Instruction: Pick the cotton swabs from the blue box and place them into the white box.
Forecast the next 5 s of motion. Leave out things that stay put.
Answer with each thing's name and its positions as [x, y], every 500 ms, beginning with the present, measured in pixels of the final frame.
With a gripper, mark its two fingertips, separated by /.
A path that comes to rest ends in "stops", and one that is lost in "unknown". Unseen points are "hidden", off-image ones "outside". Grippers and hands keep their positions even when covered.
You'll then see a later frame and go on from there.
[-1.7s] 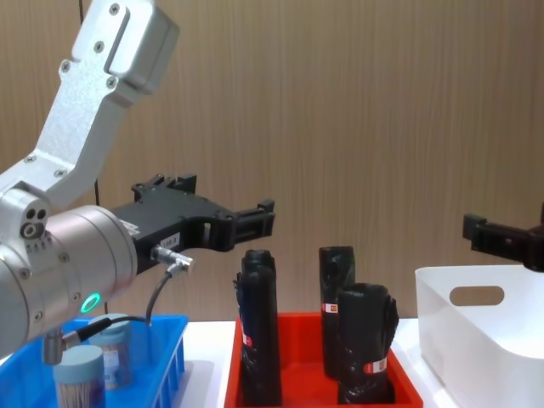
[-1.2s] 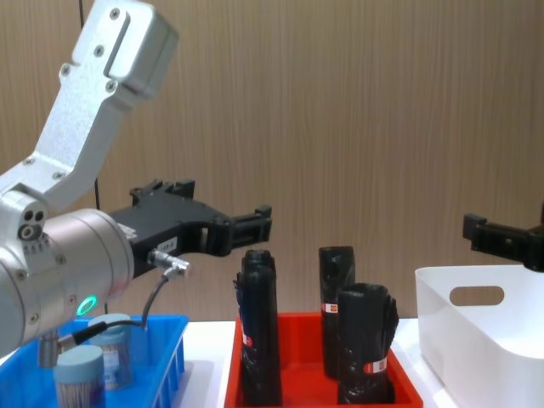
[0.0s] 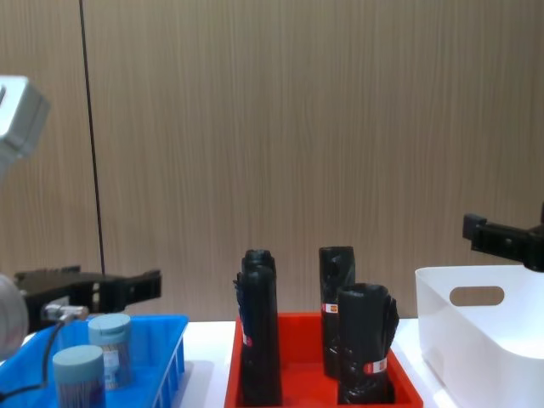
clear swab jar with blue lid: [81, 388] [81, 388] [81, 388] [81, 388] [81, 388] [82, 388] [83, 388] [91, 376] [113, 333] [154, 301] [199, 289]
left gripper: [73, 275]/[154, 280] [50, 323]/[116, 327] [40, 351]/[94, 355] [48, 350]/[96, 354] [56, 349]/[99, 354] [64, 351]/[104, 356] [71, 352]/[109, 358] [80, 340]/[115, 344] [99, 299]/[137, 304] [142, 268]/[174, 274] [188, 253]/[214, 261]

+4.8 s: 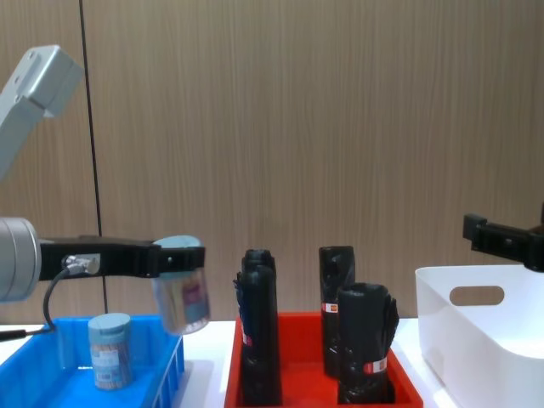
clear swab jar with blue lid: [181, 285] [227, 295] [272, 306] [306, 310] [332, 310] [353, 309] stops
left gripper: [170, 252]/[197, 258] [215, 255]/[239, 266] [259, 259]/[281, 274] [290, 258]/[311, 276] [312, 254]/[331, 274] [329, 252]/[349, 273] stops
right gripper: [471, 226]/[542, 213] [471, 226]/[542, 213] [471, 226]/[542, 213] [470, 226]/[542, 213] [470, 226]/[542, 213] [467, 227]/[541, 212] [463, 240]/[529, 216] [486, 272]/[534, 241] [513, 314]/[541, 275] [490, 321]/[513, 278] [463, 326]/[483, 280]

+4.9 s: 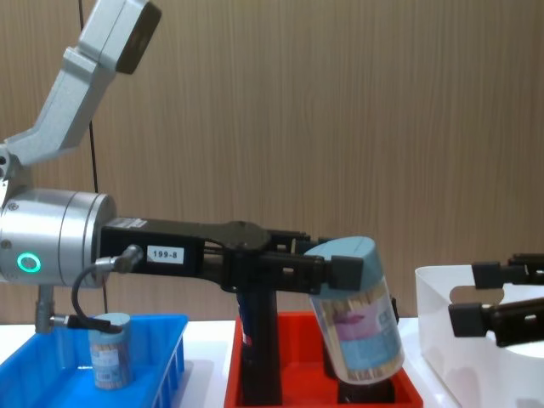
clear swab jar with blue lid: [355, 309] [355, 309] [355, 309] [355, 309] [355, 309] [355, 309] [353, 310] [351, 311] [352, 311] [353, 312] [380, 298]
right gripper: [463, 320]/[484, 275] [463, 351]/[479, 296] [434, 347]/[453, 294] [406, 346]/[428, 295] [381, 343]/[406, 294] [358, 336]/[387, 289] [337, 333]/[371, 285] [326, 333]/[363, 285] [325, 331]/[358, 288] [327, 328]/[355, 292] [354, 312]/[383, 280]

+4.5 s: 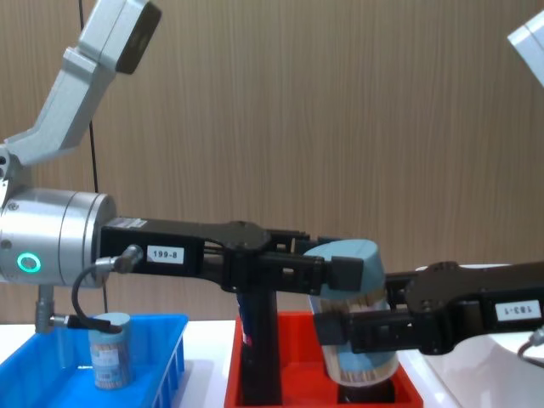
clear swab jar with blue lid: [353, 312] [380, 298] [408, 284] [456, 264] [510, 243] [526, 276] [532, 323] [539, 370] stops
left gripper: [332, 250]/[351, 275] [330, 249]/[351, 276] [328, 248]/[351, 278] [328, 247]/[351, 278] [328, 247]/[351, 278] [328, 248]/[351, 278] [328, 248]/[352, 278] [328, 248]/[352, 279] [318, 247]/[354, 279] [308, 245]/[356, 280] [292, 240]/[350, 273]
right gripper: [327, 328]/[355, 292] [354, 312]/[383, 280] [381, 296]/[412, 268] [430, 275]/[463, 254] [484, 251]/[521, 239] [497, 254]/[535, 244] [501, 264]/[540, 255] [504, 274]/[542, 266] [488, 267]/[539, 255] [471, 261]/[533, 244] [466, 243]/[537, 226]

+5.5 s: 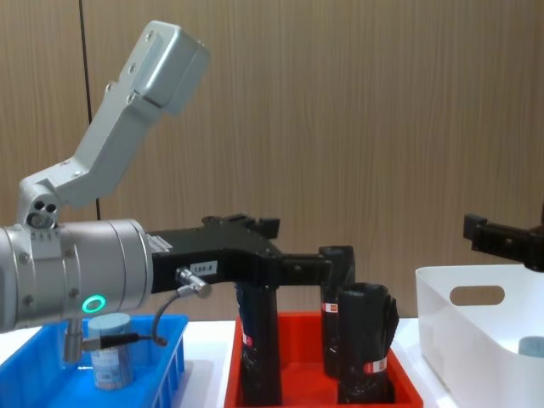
left gripper: [271, 228]/[339, 259] [244, 212]/[313, 242] [215, 197]/[289, 224] [191, 184]/[269, 210] stops
right gripper: [471, 226]/[542, 213] [471, 226]/[542, 213] [471, 226]/[542, 213] [470, 227]/[542, 214] [468, 232]/[542, 218] [439, 253]/[511, 236] [396, 286]/[461, 265] [374, 306]/[437, 281] [365, 316]/[426, 293] [354, 322]/[411, 297] [343, 321]/[391, 300]

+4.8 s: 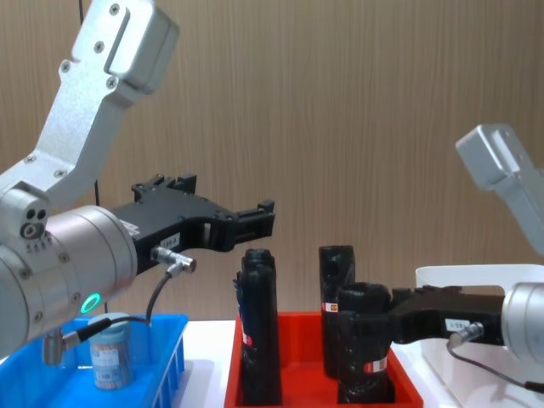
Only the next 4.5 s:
black garbage bag roll: [366, 357] [365, 357] [362, 354] [366, 327] [399, 253] [439, 187] [488, 184] [500, 219] [508, 328] hidden
right gripper: [345, 322]/[400, 298] [341, 320]/[379, 302] [332, 314]/[370, 298] [347, 280]/[382, 266] [382, 203]/[419, 194] [426, 136]/[463, 131] [473, 136]/[509, 132] [483, 174]/[518, 170] [470, 195]/[515, 186] [467, 195]/[524, 185]

